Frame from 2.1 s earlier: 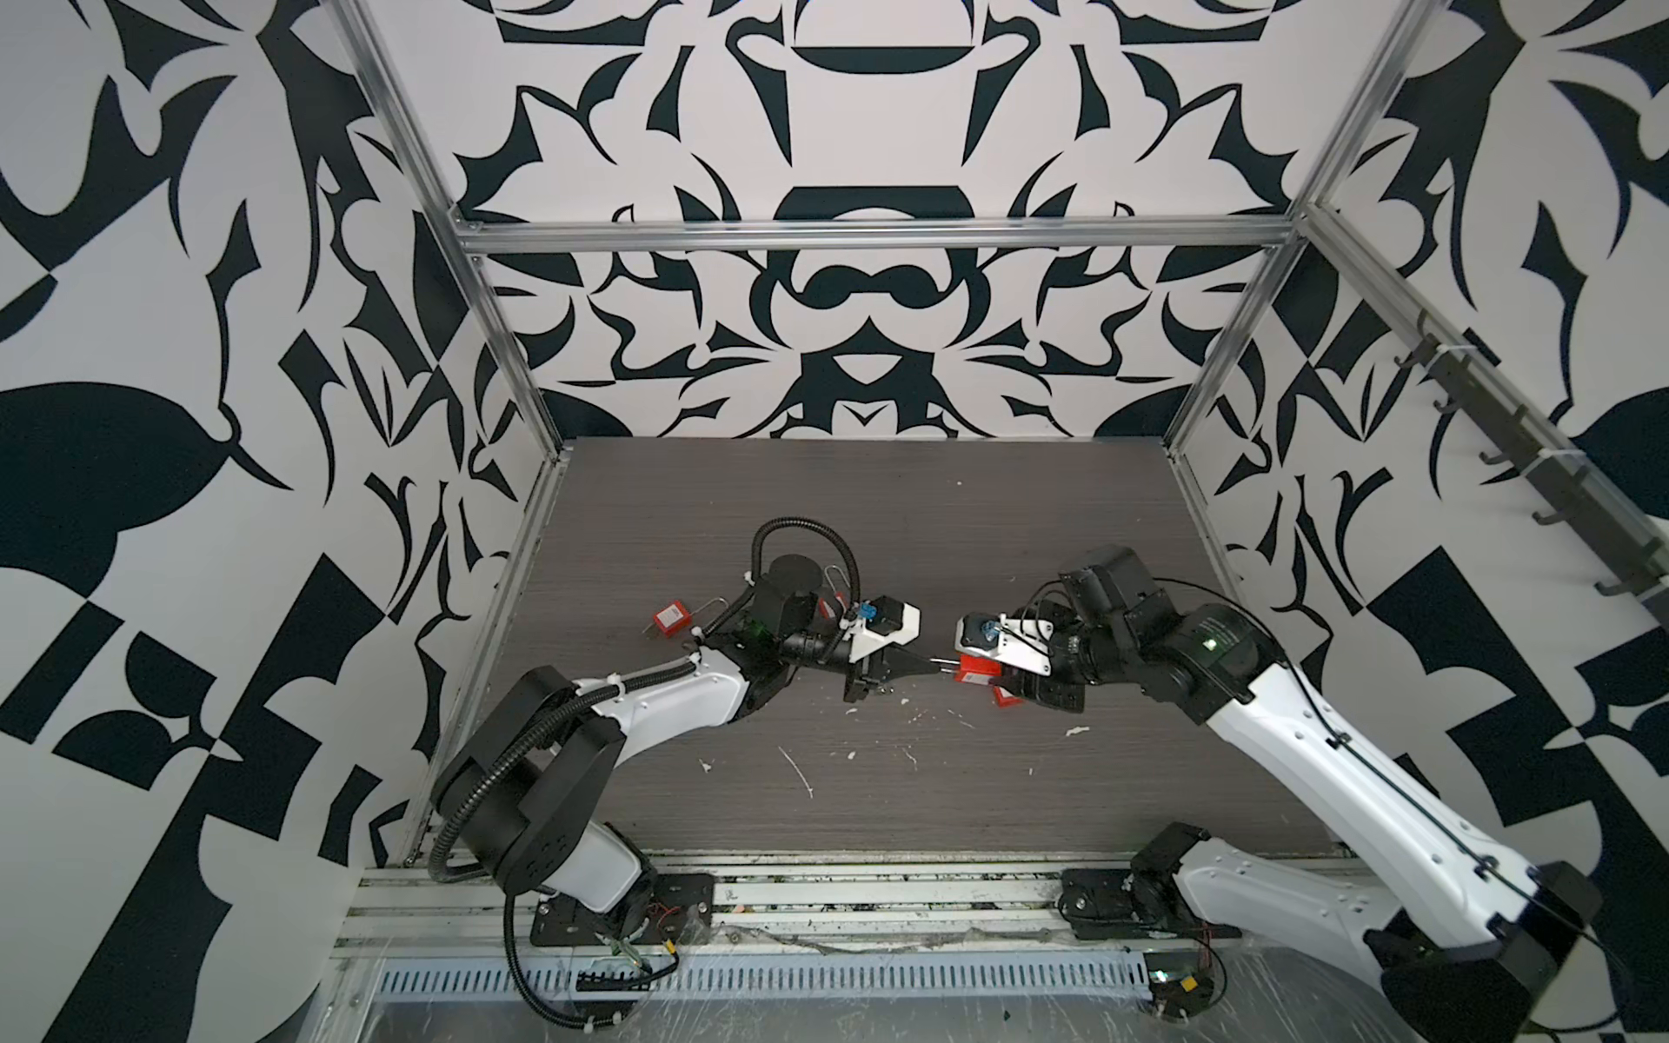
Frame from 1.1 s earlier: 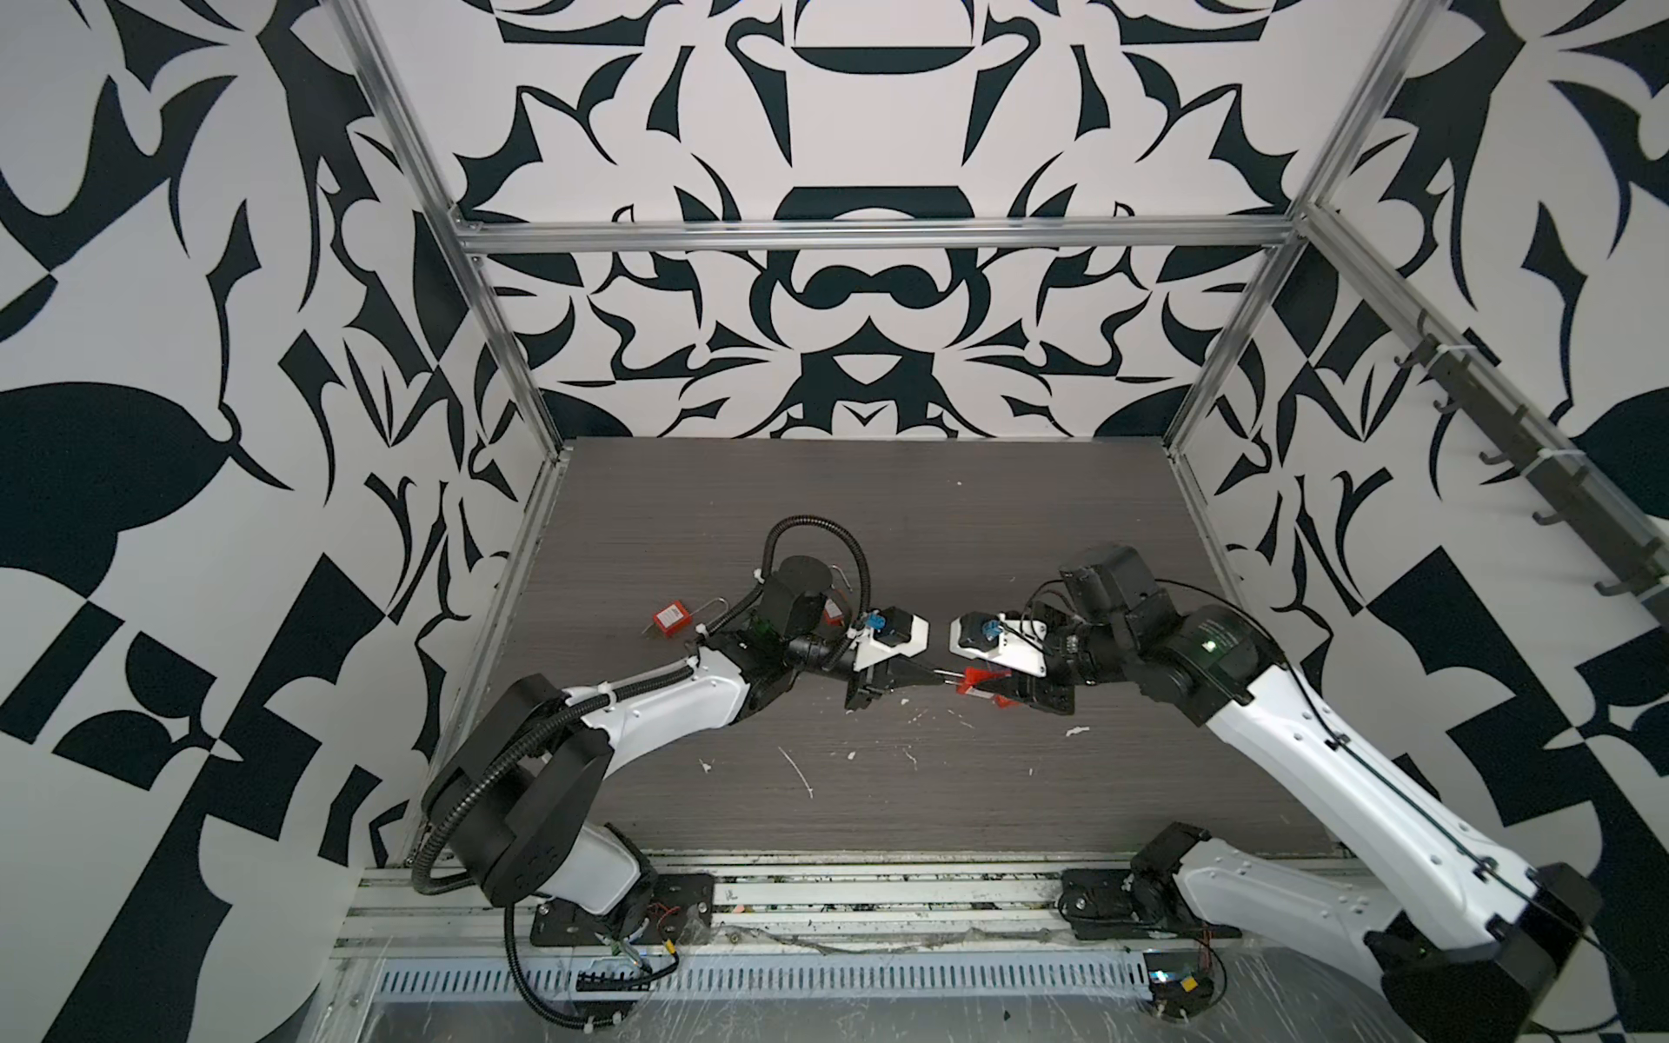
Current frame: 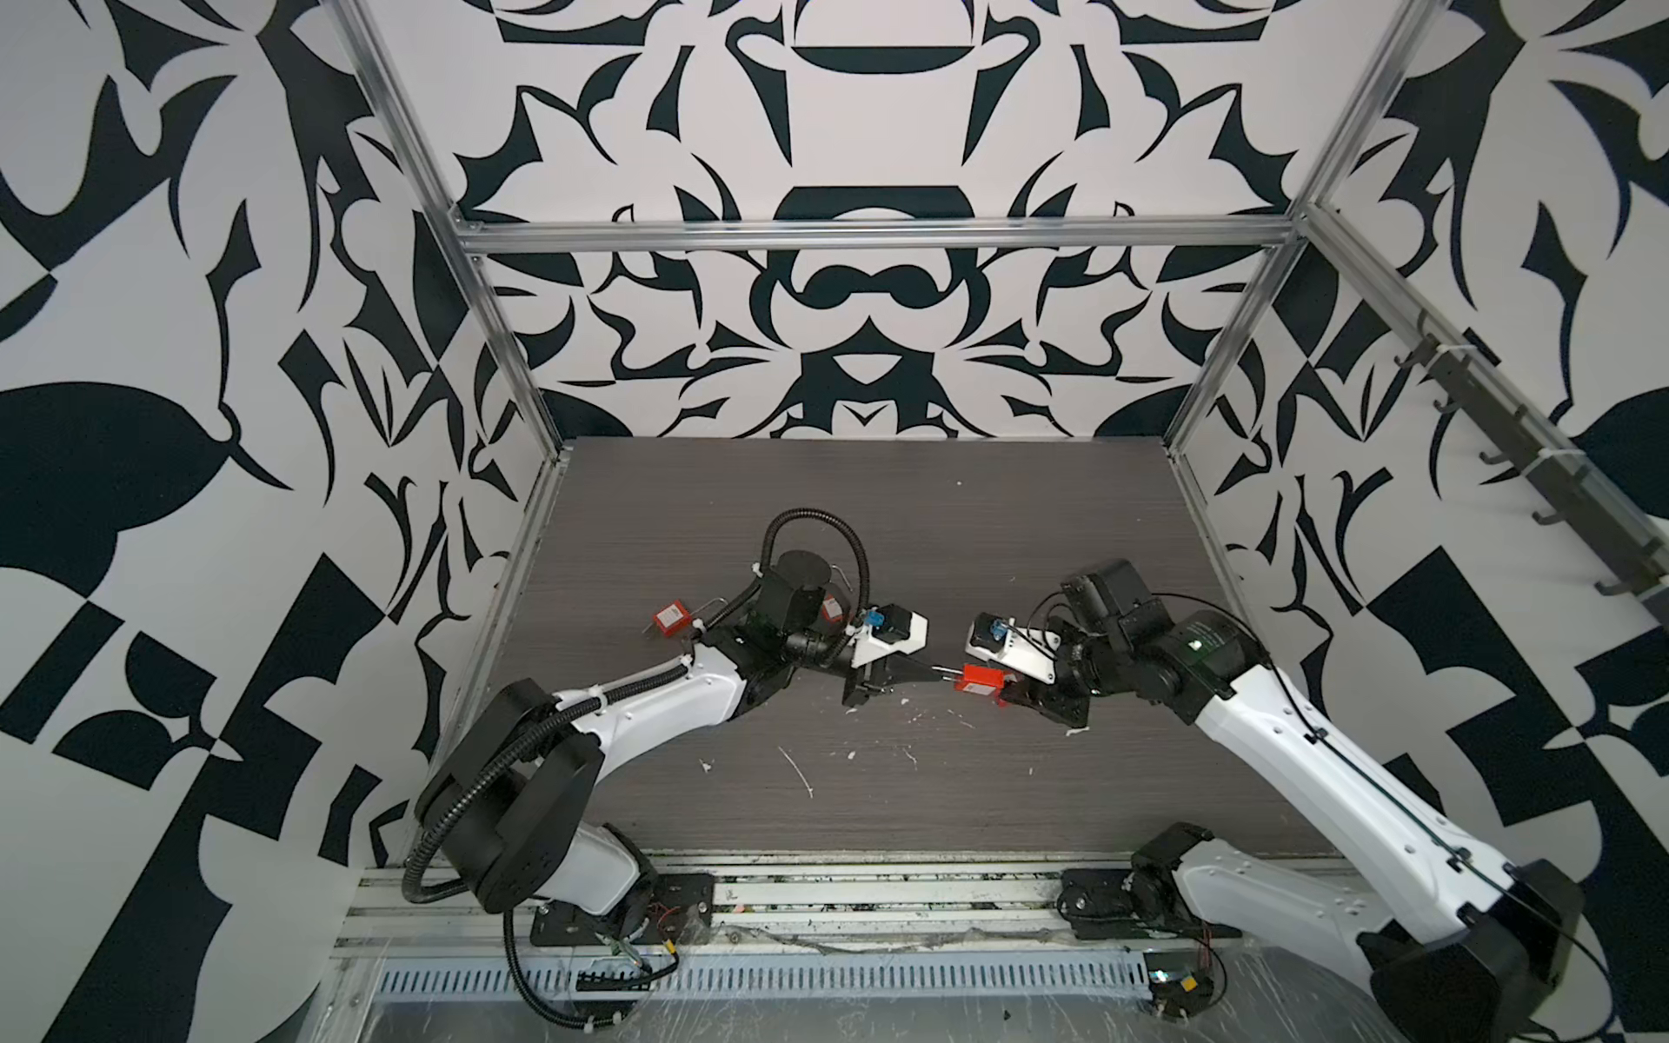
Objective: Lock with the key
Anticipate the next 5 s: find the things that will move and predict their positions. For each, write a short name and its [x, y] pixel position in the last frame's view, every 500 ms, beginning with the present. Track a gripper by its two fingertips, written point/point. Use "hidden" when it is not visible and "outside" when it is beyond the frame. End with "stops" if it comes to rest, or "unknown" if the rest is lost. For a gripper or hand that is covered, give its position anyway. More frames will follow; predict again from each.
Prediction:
red padlock: [978, 678] [978, 681] [978, 681] [978, 681] [977, 680] [974, 678] [963, 676] [954, 666] [955, 666] [951, 690] [948, 702]
robot's right gripper: [1003, 695]/[1009, 667] [1012, 700]/[1015, 676] [1007, 686]/[1008, 672] [1011, 694]/[1013, 672] [1008, 689]/[1008, 685] [1006, 686]/[1006, 685] [1008, 691]/[1009, 689] [1030, 685]/[1030, 683] [1046, 659]/[1047, 658] stops

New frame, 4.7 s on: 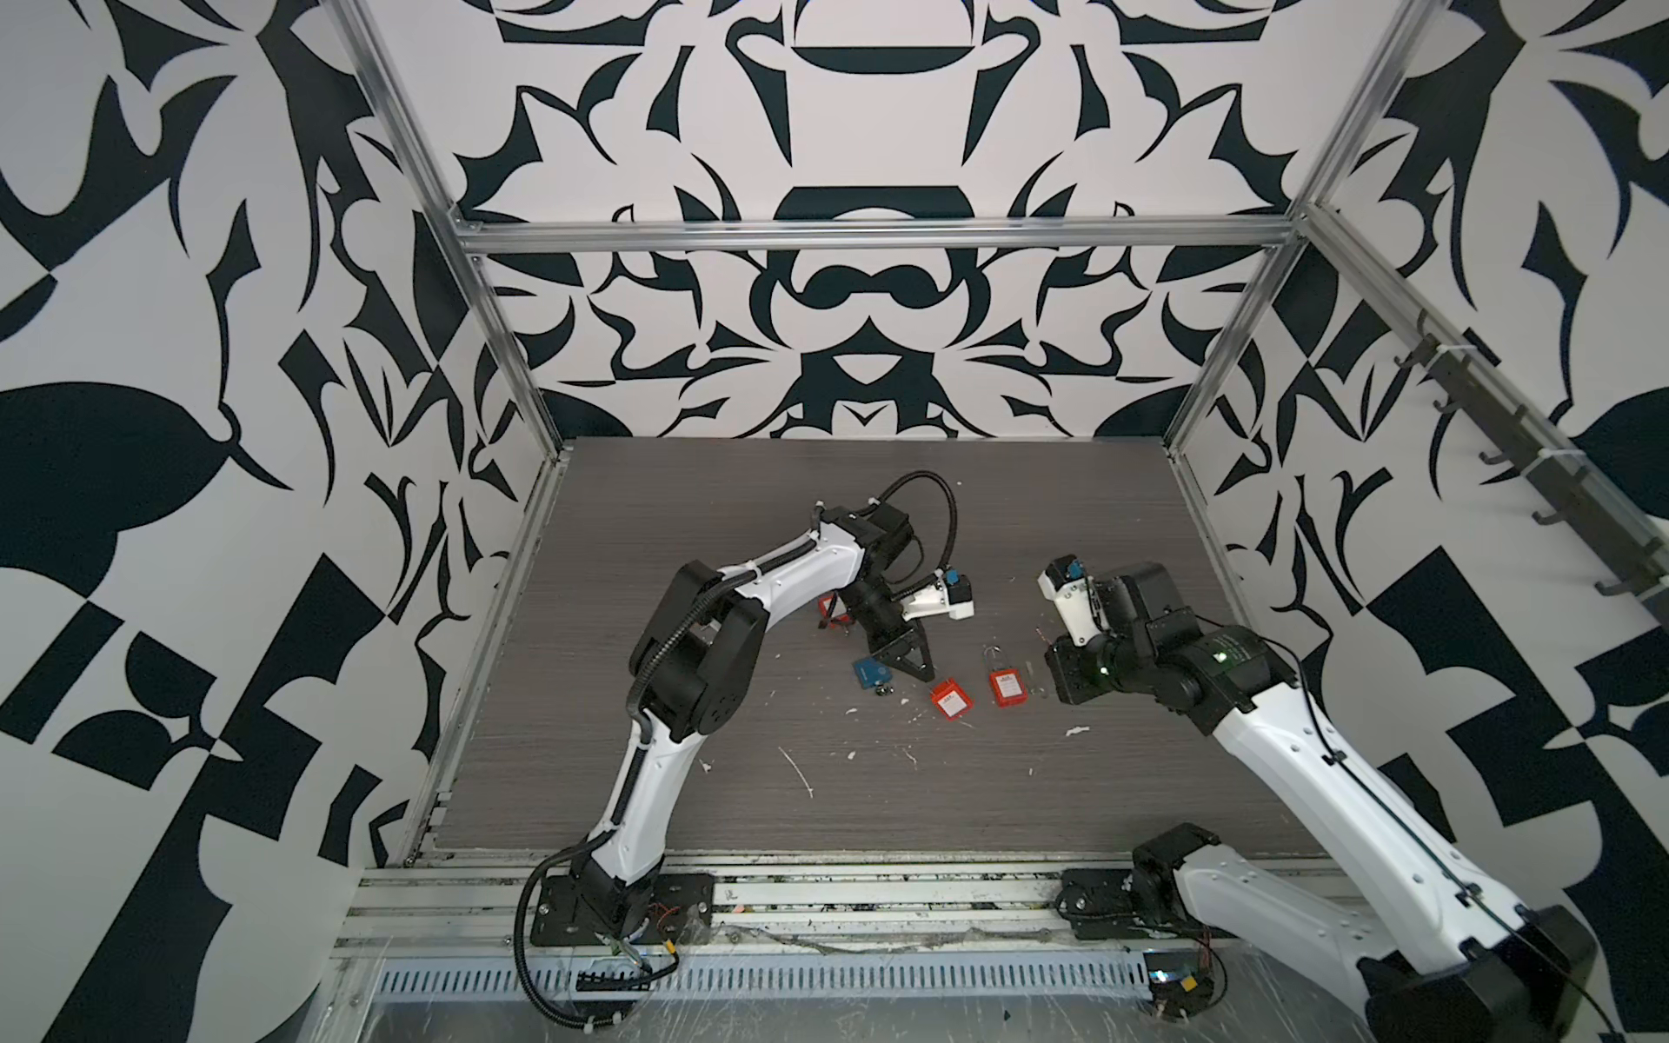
robot's left gripper: [931, 678]/[931, 679] [931, 682]/[932, 683] [937, 677]/[939, 680] [949, 672]/[951, 678] [938, 644]/[944, 657] [893, 621]/[903, 633] stops
robot's right gripper: [1049, 658]/[1050, 658] [1039, 664]/[1041, 664] [1033, 664]/[1034, 663] [1032, 665]/[1034, 665] [1032, 681]/[1034, 681] [1002, 713]/[1004, 712] [996, 703]/[998, 702] [986, 702]/[987, 702] [977, 694]/[979, 694] [954, 689]/[955, 689] [966, 680]/[968, 680]

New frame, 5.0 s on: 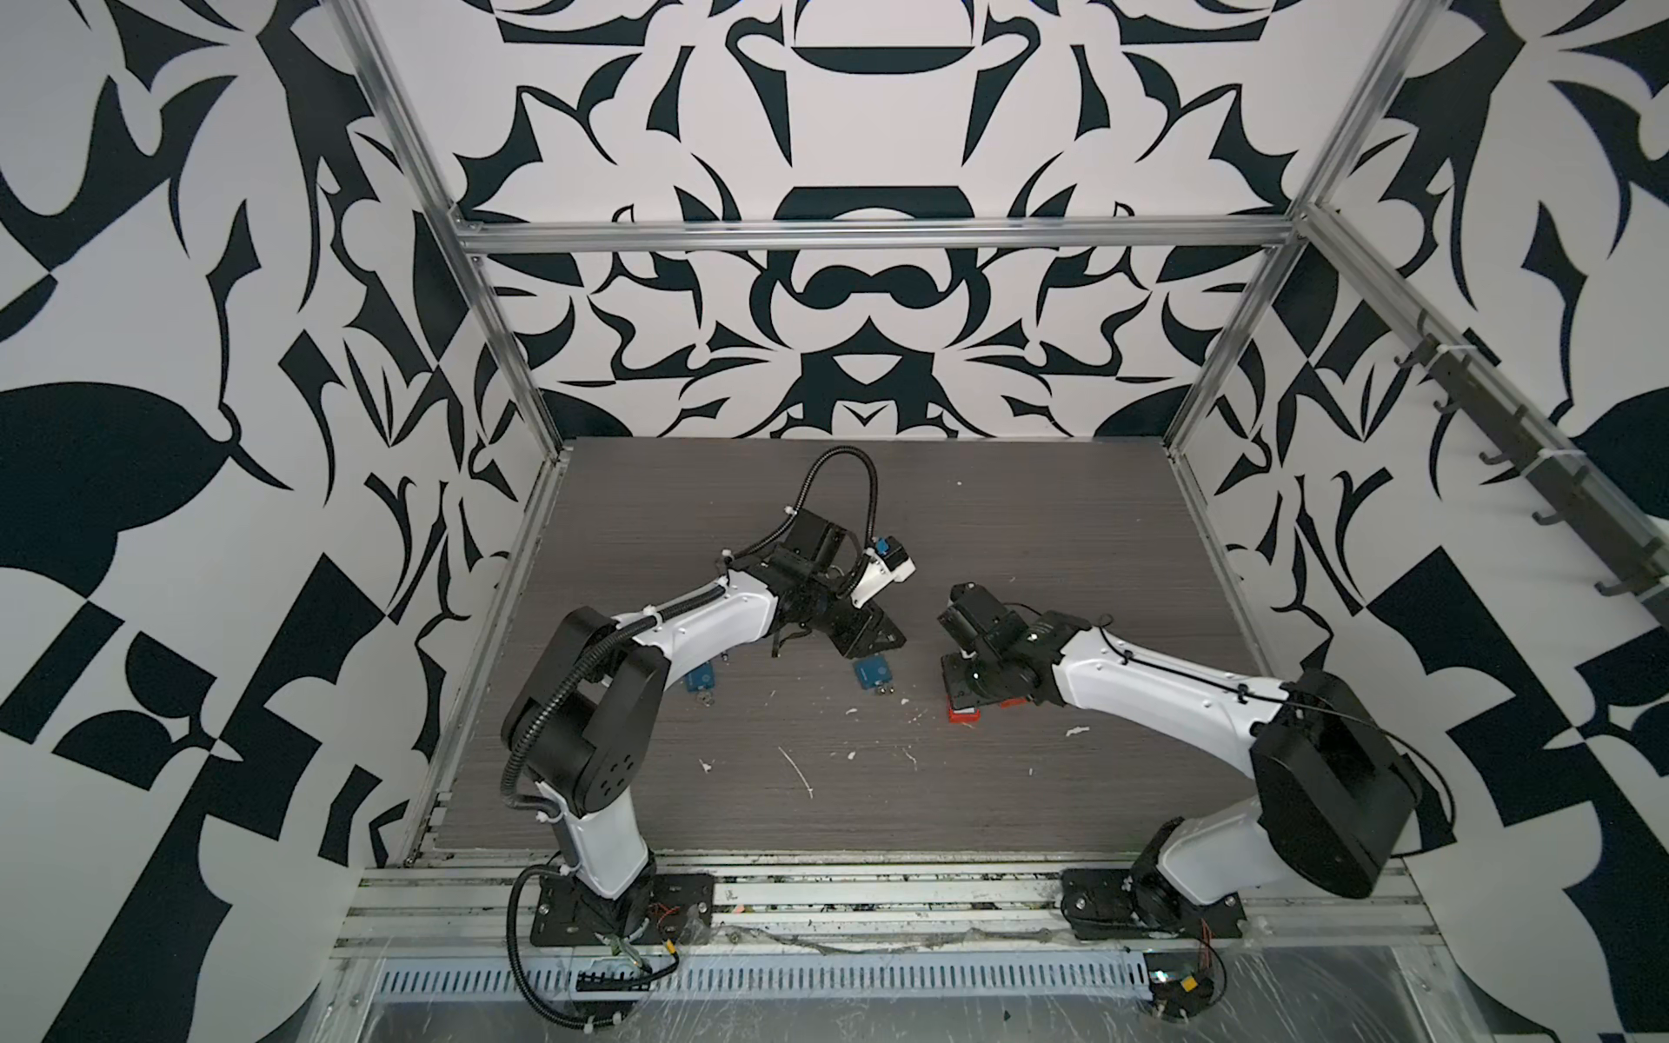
robot's left gripper: [894, 631]/[904, 642] [895, 632]/[904, 643] [895, 631]/[904, 642] [895, 630]/[904, 642] [895, 631]/[904, 642] [895, 630]/[905, 642] [870, 621]/[881, 631] [801, 586]/[822, 595] [766, 577]/[796, 586] [766, 585]/[798, 595] [802, 584]/[831, 609]
robot's right gripper: [966, 680]/[968, 680] [990, 696]/[991, 695] [969, 691]/[971, 691] [963, 701]/[964, 701] [957, 699]/[975, 696] [971, 695]/[989, 691] [951, 675]/[975, 669] [868, 674]/[904, 662] [857, 678]/[894, 667] [857, 671]/[884, 663] [865, 661]/[888, 642]

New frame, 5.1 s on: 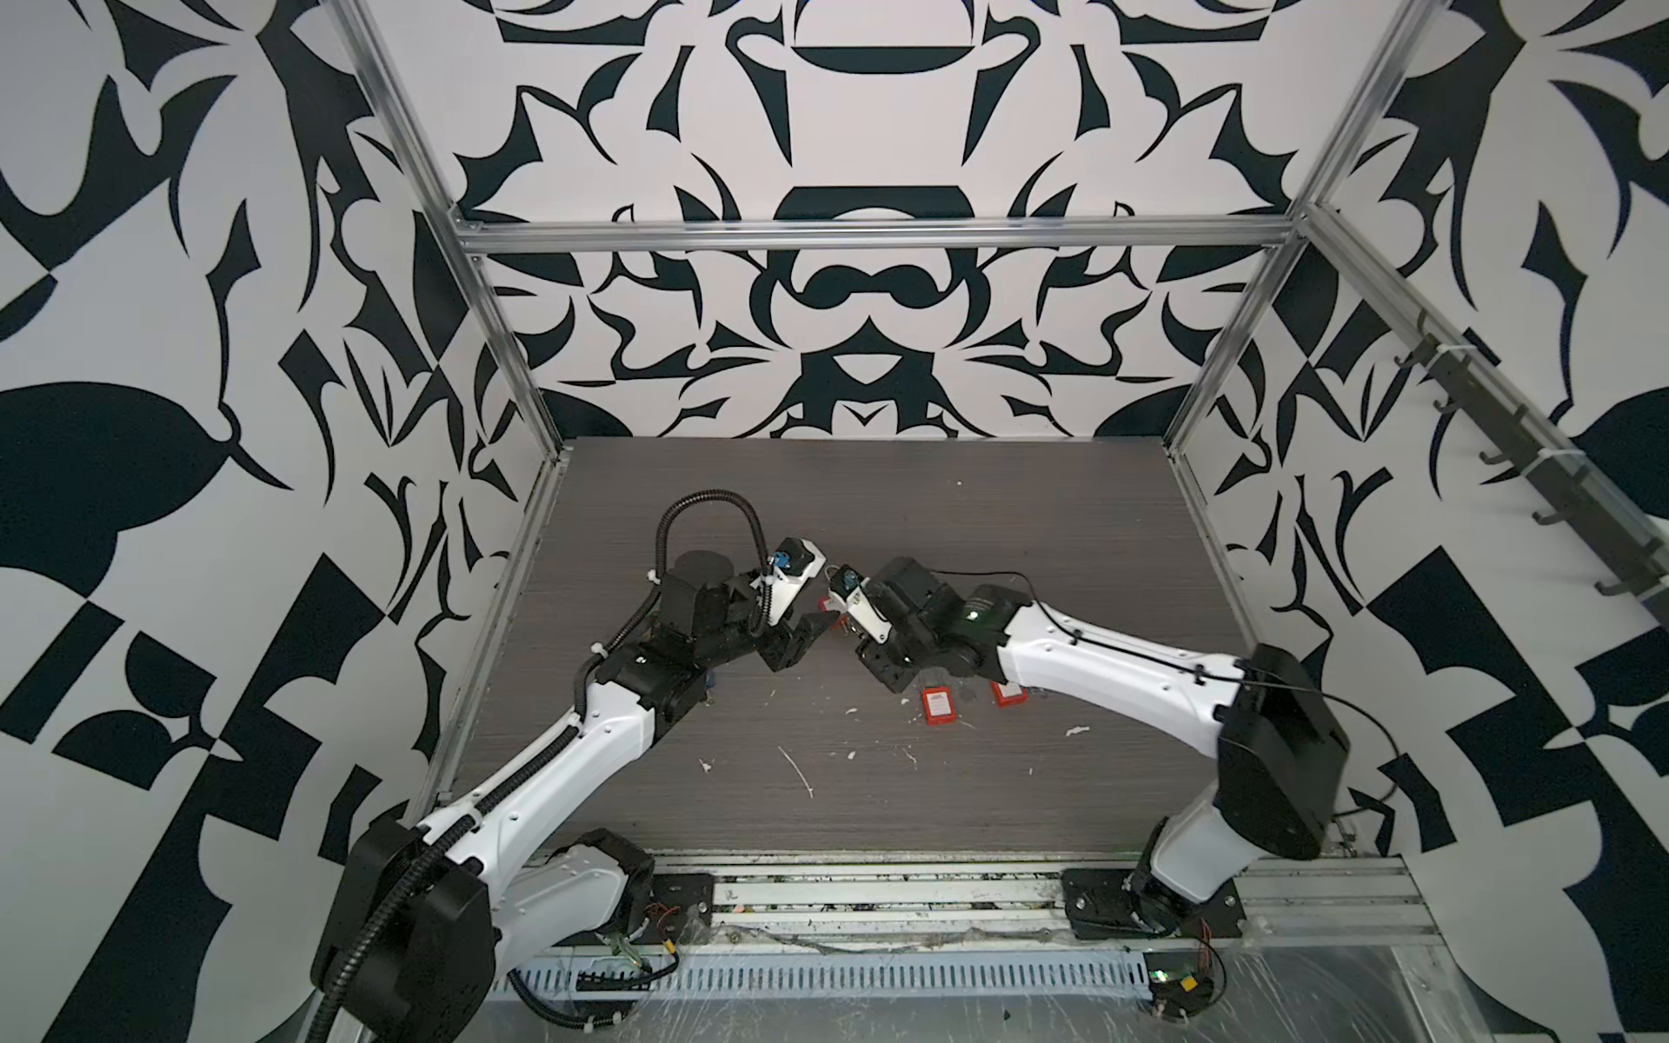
blue padlock: hidden [921, 657] [926, 665] [926, 665] [928, 668] [931, 668] [936, 670] [936, 673] [945, 680] stops
robot's left gripper: [810, 582]/[836, 613] [848, 600]/[858, 642] [874, 621]/[876, 649] [886, 640]/[887, 655] [892, 648]/[892, 652] [901, 659]/[901, 663] [908, 663]/[908, 667] [910, 667]/[910, 671] [921, 677]/[920, 681] [938, 679]/[938, 683] [945, 677]/[945, 681]
robot's right gripper: [867, 656]/[886, 633] [913, 669]/[921, 638] [918, 678]/[923, 645] [919, 677]/[923, 643] [921, 678]/[925, 643] [945, 687]/[952, 630] [944, 694]/[946, 659] [942, 687]/[943, 672] [949, 696]/[949, 683] [962, 697]/[962, 684] [964, 693]/[966, 681]

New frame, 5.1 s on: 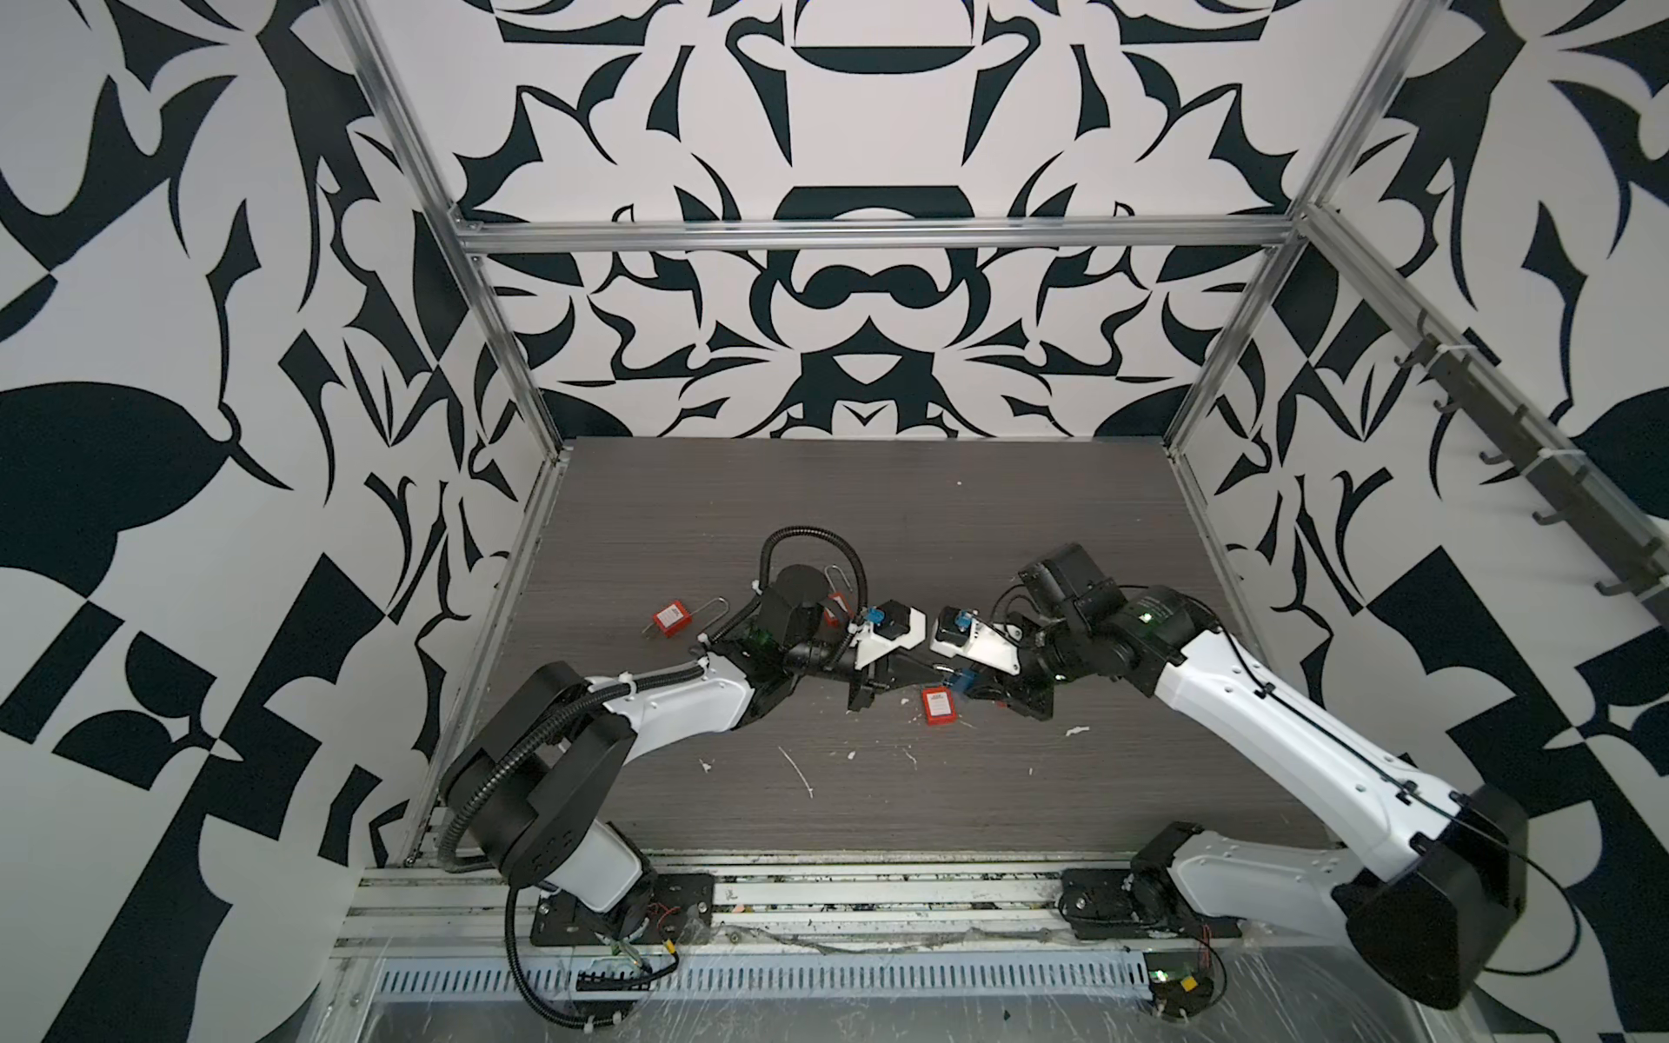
robot's right gripper: [963, 691]/[965, 679] [955, 688]/[957, 677] [953, 688]/[955, 676] [951, 674]/[953, 645] [963, 664]/[968, 627] [971, 683]/[975, 645] [959, 686]/[960, 665] [962, 686]/[963, 673] [968, 692]/[968, 679] [967, 691]/[967, 679] [977, 691]/[979, 654]

